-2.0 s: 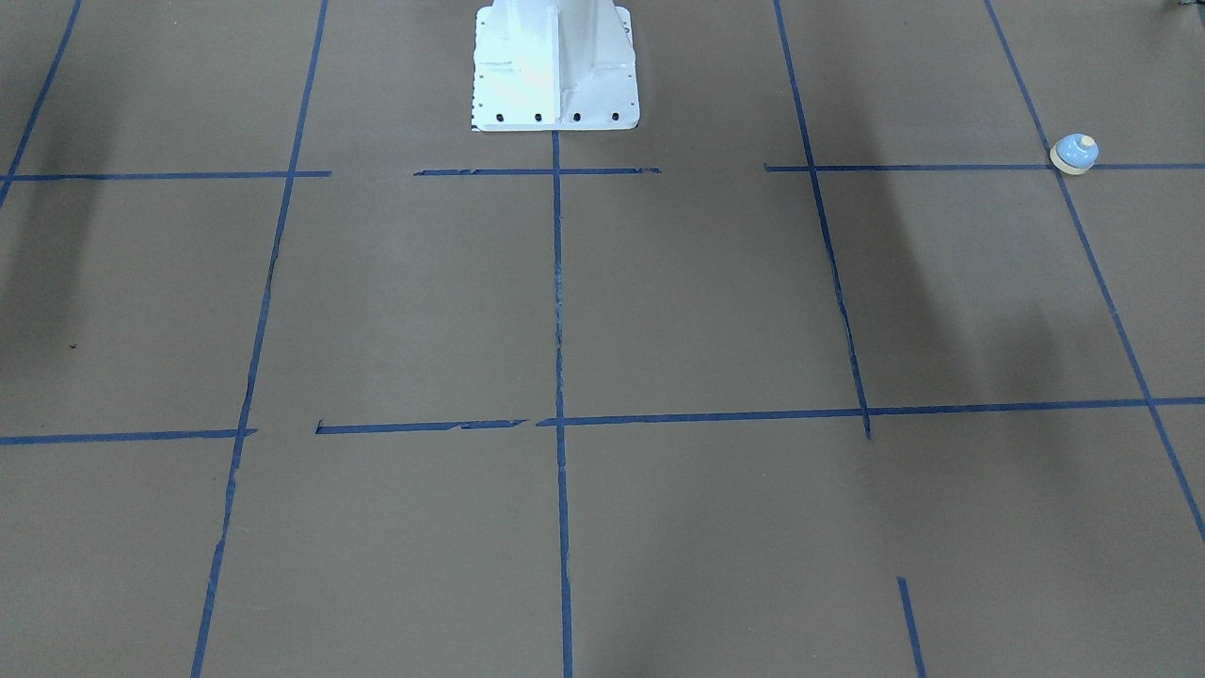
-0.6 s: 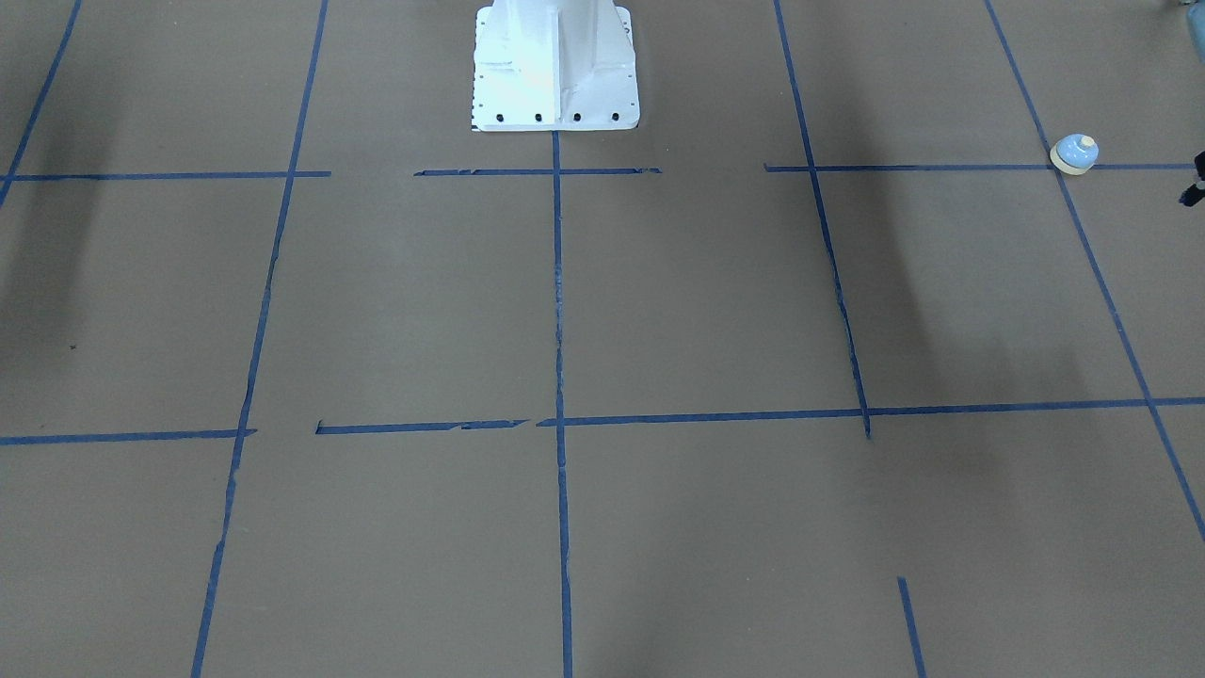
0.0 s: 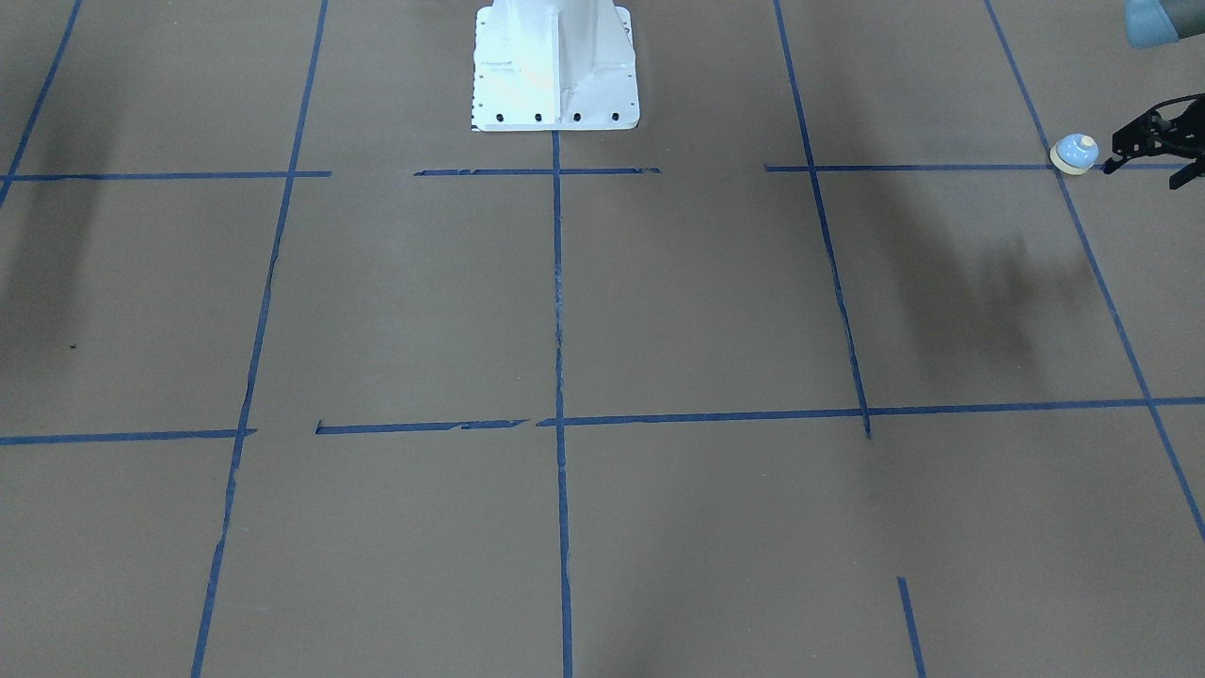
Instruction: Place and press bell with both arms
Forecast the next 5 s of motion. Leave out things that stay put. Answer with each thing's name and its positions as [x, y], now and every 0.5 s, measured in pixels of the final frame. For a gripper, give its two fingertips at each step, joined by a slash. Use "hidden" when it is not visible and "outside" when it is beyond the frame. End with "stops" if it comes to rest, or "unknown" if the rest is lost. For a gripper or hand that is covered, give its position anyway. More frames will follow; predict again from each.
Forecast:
small light blue bell: [1073, 154] [1073, 154] [1073, 154] [1073, 154] [1039, 174] [986, 204] [923, 236] [776, 282] [628, 329] [564, 365] [562, 391]
robot's left gripper: [1137, 187]/[1082, 171] [1096, 175]/[1045, 162] [1087, 164]/[1038, 152] [1076, 161]/[1029, 149] [1063, 156]/[1029, 146] [1020, 179]/[985, 169] [910, 240]/[874, 235] [741, 253]/[699, 255] [597, 301]/[553, 314] [581, 360]/[538, 374] [574, 362]/[529, 376]

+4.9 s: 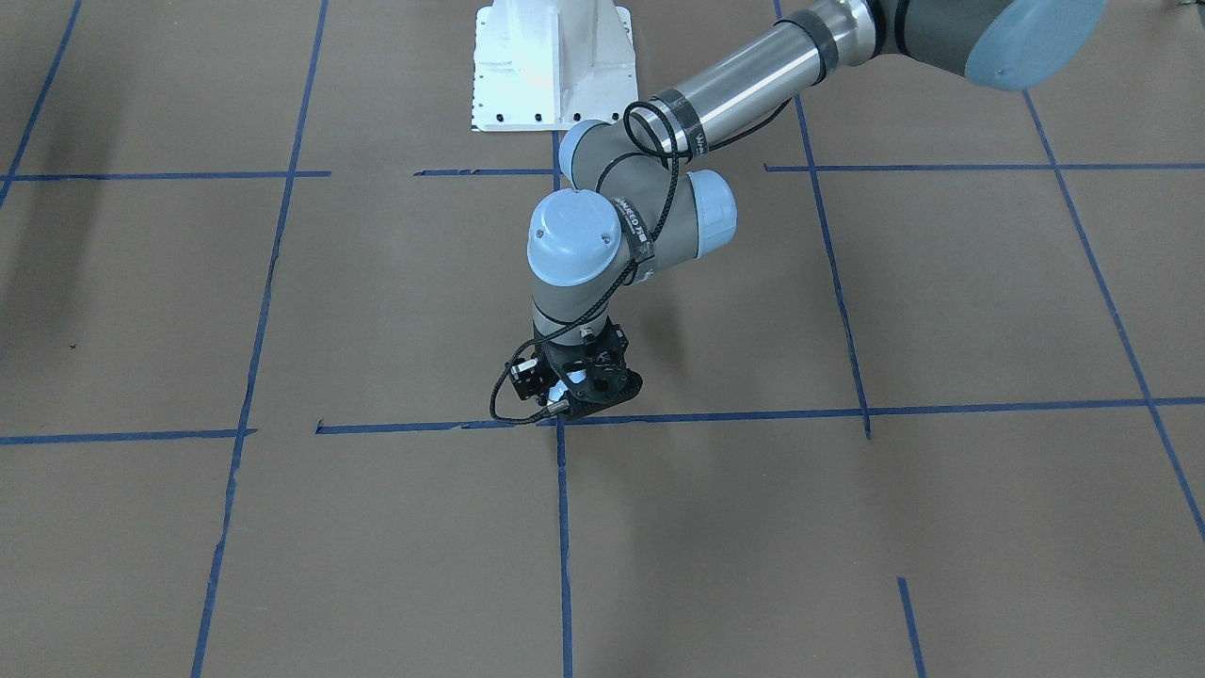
robot's left gripper: [575, 364]/[532, 377] [573, 360]/[511, 379] [600, 349]/[533, 366] [752, 314]/[683, 318] [943, 261]/[874, 248] [1153, 209]/[1081, 197] outside/[1164, 148] outside/[1172, 142] stops

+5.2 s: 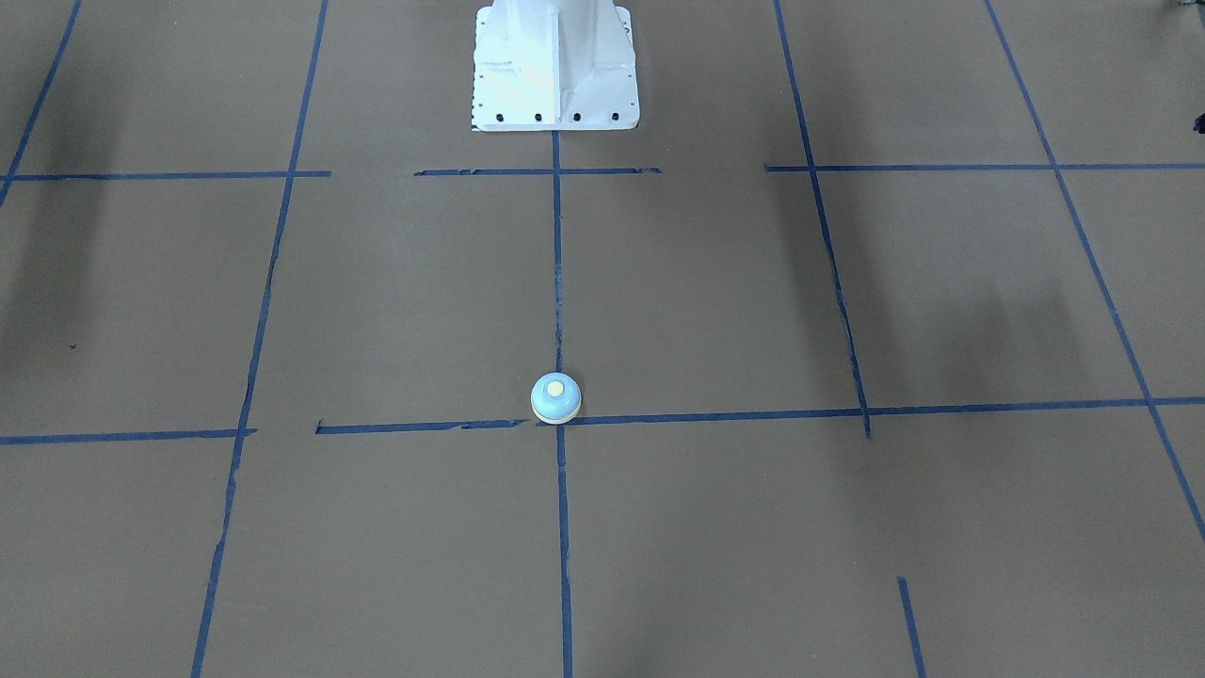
robot's right gripper: outside outside [146, 279]/[72, 306] [439, 339]/[425, 341] [571, 382]/[571, 382] [570, 395]/[570, 395] [557, 401]/[557, 401] [560, 401]/[560, 401] [539, 414]/[527, 414] [351, 416]/[284, 426] [101, 316]/[11, 343]

